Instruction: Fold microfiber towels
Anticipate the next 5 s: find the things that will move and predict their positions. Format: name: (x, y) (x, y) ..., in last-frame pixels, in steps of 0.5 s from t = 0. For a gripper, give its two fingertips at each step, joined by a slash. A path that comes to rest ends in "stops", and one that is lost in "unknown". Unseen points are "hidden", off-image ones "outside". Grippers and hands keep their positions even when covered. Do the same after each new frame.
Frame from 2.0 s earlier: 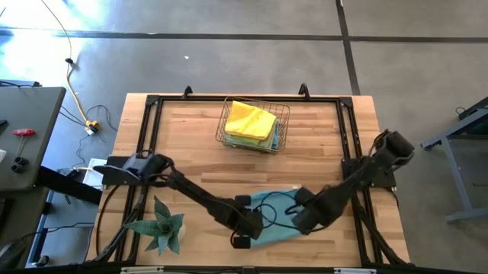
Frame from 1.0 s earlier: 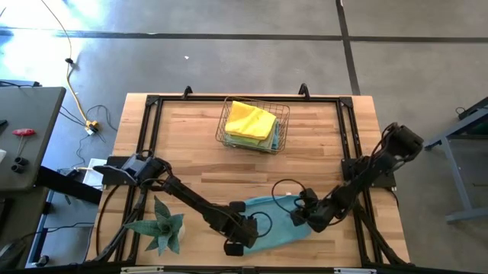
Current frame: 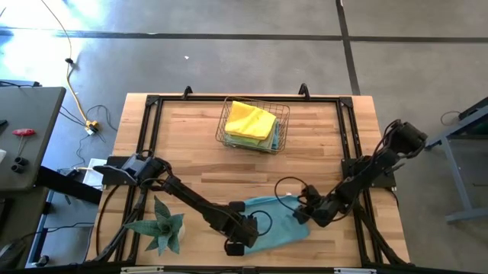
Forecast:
light blue microfiber towel: (274, 222) (274, 222) (274, 222) (279, 223) (283, 224) (287, 223) (282, 223) (270, 224) (262, 226) (256, 229) (252, 231)
robot's left gripper: (239, 230)/(238, 236) (239, 229)/(239, 235) (239, 229)/(239, 235) (239, 229)/(239, 235) (245, 234)/(245, 240) (250, 231)/(250, 237) (245, 231)/(245, 238) (234, 232)/(235, 239) (223, 234)/(223, 241) (215, 231)/(214, 239) (207, 233)/(207, 240)
robot's right gripper: (292, 215)/(298, 213) (294, 217)/(298, 214) (289, 219)/(296, 215) (291, 220)/(291, 220) (303, 214)/(304, 214) (309, 212)/(310, 212) (299, 215)/(299, 215) (268, 228)/(268, 228) (257, 234)/(259, 232) (246, 246)/(249, 239) (246, 239)/(248, 230)

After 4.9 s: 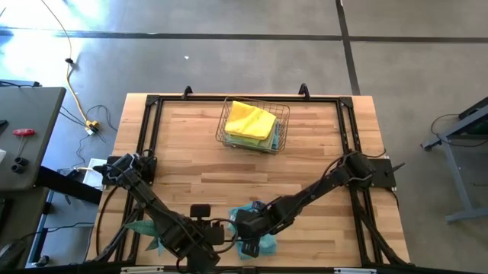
robot's left gripper: (207, 233)/(207, 240) (215, 240)/(216, 248) (214, 254)/(215, 261) (212, 256)/(213, 263) (213, 250)/(214, 258) (218, 243)/(220, 250) (231, 236)/(233, 243) (254, 231)/(254, 237) (257, 230)/(257, 236) (256, 222)/(256, 228) (254, 229)/(254, 229)
robot's right gripper: (244, 239)/(246, 230) (264, 240)/(267, 231) (249, 260)/(251, 251) (250, 255)/(252, 245) (253, 258)/(256, 249) (250, 262)/(253, 253) (270, 251)/(273, 241) (278, 245)/(282, 236) (281, 243)/(286, 235) stops

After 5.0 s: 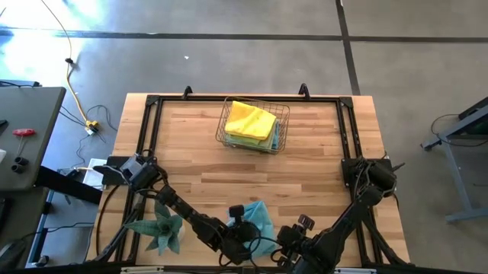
light blue microfiber towel: (252, 231) (250, 231) (246, 230) (245, 229) (244, 229) (243, 228) (242, 228) (241, 228) (241, 228) (248, 224) (255, 220)
robot's left gripper: (254, 229)/(254, 229) (238, 225)/(238, 225) (235, 225)/(235, 225) (232, 218)/(234, 220) (227, 219)/(227, 219) (222, 216)/(224, 217) (222, 208)/(226, 213) (209, 199)/(213, 203) (207, 232)/(210, 238) (226, 239)/(228, 246) (234, 226)/(237, 232)
robot's right gripper: (281, 241)/(286, 233) (278, 238)/(283, 229) (272, 239)/(277, 230) (271, 240)/(276, 231) (270, 239)/(275, 231) (269, 239)/(274, 231) (279, 238)/(283, 230) (267, 232)/(272, 224) (248, 240)/(251, 232) (253, 231)/(257, 225) (273, 204)/(276, 197)

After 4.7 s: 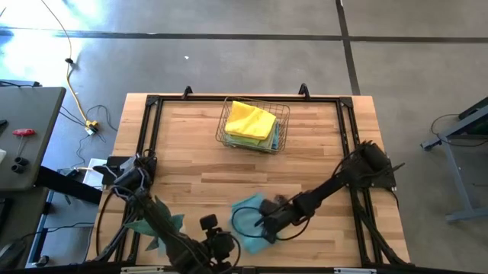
light blue microfiber towel: (252, 222) (256, 219) (260, 215) (263, 212) stops
robot's left gripper: (230, 233)/(232, 240) (235, 224)/(238, 230) (239, 224)/(239, 231) (250, 229)/(250, 236) (246, 227)/(246, 233) (236, 215)/(235, 221) (246, 206)/(247, 209) (251, 215)/(251, 218) (250, 213)/(250, 216) (247, 212)/(248, 214) (248, 209)/(248, 211)
robot's right gripper: (260, 226)/(263, 219) (273, 200)/(276, 193) (287, 204)/(290, 197) (296, 192)/(302, 185) (303, 201)/(309, 196) (286, 198)/(291, 194) (286, 191)/(291, 188) (284, 190)/(291, 187) (278, 204)/(284, 198) (275, 210)/(280, 203) (273, 209)/(278, 202)

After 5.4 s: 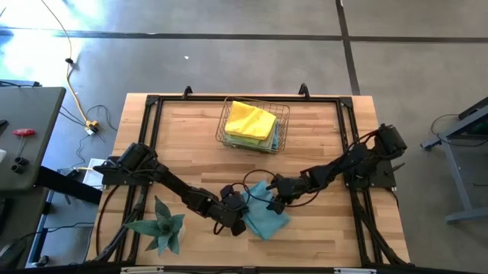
light blue microfiber towel: (263, 210) (262, 215) (260, 220) (259, 220) (258, 218) (261, 218) (261, 218) (261, 218) (262, 218) (256, 206) (249, 190)
robot's left gripper: (248, 208)/(249, 211) (244, 225)/(244, 227) (252, 224)/(252, 226) (253, 208)/(252, 211) (245, 210)/(245, 212) (247, 215)/(247, 217) (247, 214)/(247, 217) (245, 218)/(245, 220) (244, 219)/(244, 222) (244, 217)/(245, 220) (250, 219)/(251, 221)
robot's right gripper: (268, 209)/(273, 203) (266, 203)/(271, 198) (265, 203)/(270, 199) (277, 221)/(284, 220) (273, 211)/(280, 208) (270, 205)/(277, 201) (278, 211)/(285, 206) (277, 213)/(284, 209) (273, 213)/(278, 209) (273, 211)/(273, 211) (270, 210)/(270, 210)

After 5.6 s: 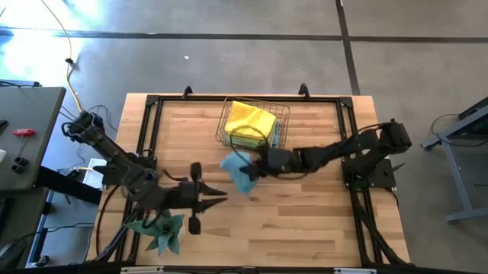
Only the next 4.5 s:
light blue microfiber towel: (241, 170) (235, 122) (239, 95) (235, 104) (241, 116) (251, 126) stops
robot's left gripper: (231, 196)/(231, 199) (220, 175)/(220, 178) (214, 158)/(216, 161) (216, 153)/(217, 156) (216, 153)/(217, 156) (216, 153)/(217, 156) (216, 153)/(217, 156) (194, 132)/(196, 134) (175, 124)/(176, 126) (174, 122)/(175, 124)
robot's right gripper: (241, 173)/(241, 173) (235, 111)/(235, 111) (237, 90)/(237, 90) (232, 91)/(232, 91) (259, 120)/(259, 120) (262, 126)/(263, 125) (268, 121)/(275, 117) (282, 117)/(288, 110) (299, 127)/(304, 119) (308, 143)/(310, 137)

